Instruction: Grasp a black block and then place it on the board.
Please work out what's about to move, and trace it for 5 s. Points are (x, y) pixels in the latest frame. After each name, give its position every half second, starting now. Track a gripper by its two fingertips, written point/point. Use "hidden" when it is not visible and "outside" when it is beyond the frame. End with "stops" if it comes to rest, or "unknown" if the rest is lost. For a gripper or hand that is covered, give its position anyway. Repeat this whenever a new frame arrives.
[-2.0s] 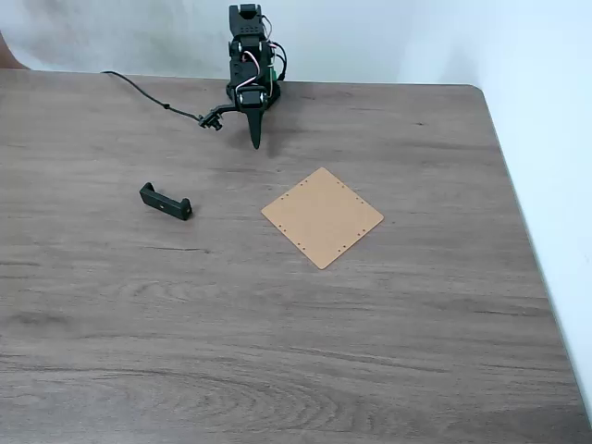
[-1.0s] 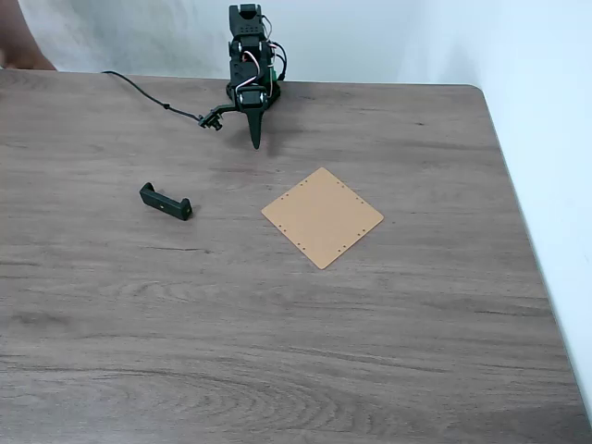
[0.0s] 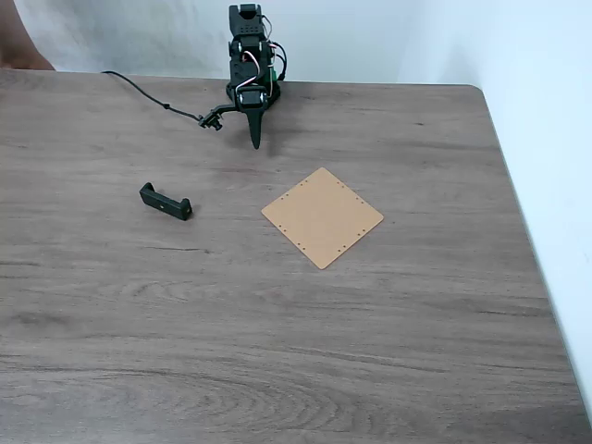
black robot gripper: (256, 149)/(257, 147) (256, 149)/(257, 147) (256, 149)/(257, 147) (244, 148)/(245, 147) (210, 147)/(214, 145) (176, 161)/(187, 164) (161, 168)/(187, 175) (146, 170)/(175, 176) (129, 172)/(158, 176) (137, 187)/(166, 188) (144, 197)/(172, 196)

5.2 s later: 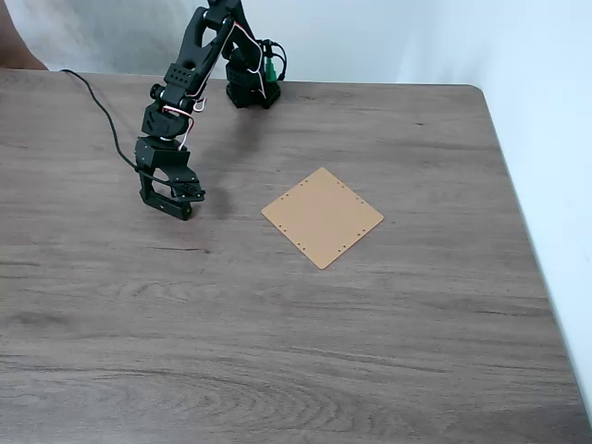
black block: (166, 203) (166, 203) (153, 208) (177, 210) (220, 204) (263, 197) (299, 194) (312, 200) (319, 213) stops
black robot gripper: (146, 200)/(174, 198) (143, 205)/(172, 204) (147, 209)/(159, 208) (171, 209)/(182, 209) (214, 201)/(225, 203) (258, 194)/(269, 197) (295, 189)/(306, 193) (307, 195)/(317, 199) (309, 198)/(329, 203) (311, 187)/(327, 190) (288, 165)/(296, 166)

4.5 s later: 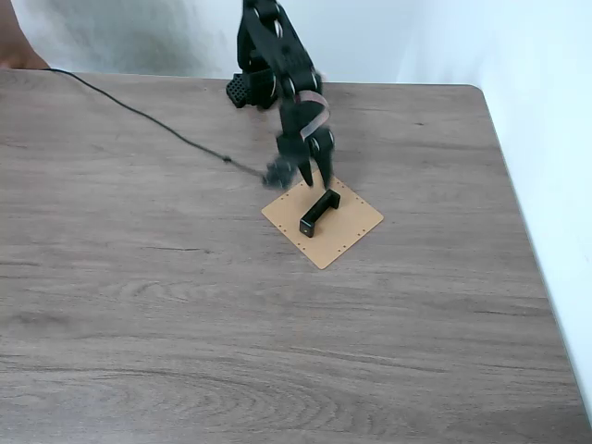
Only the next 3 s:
black robot gripper: (311, 187)/(327, 190) (288, 165)/(296, 166) (265, 143)/(265, 142) (259, 142)/(260, 140) stops

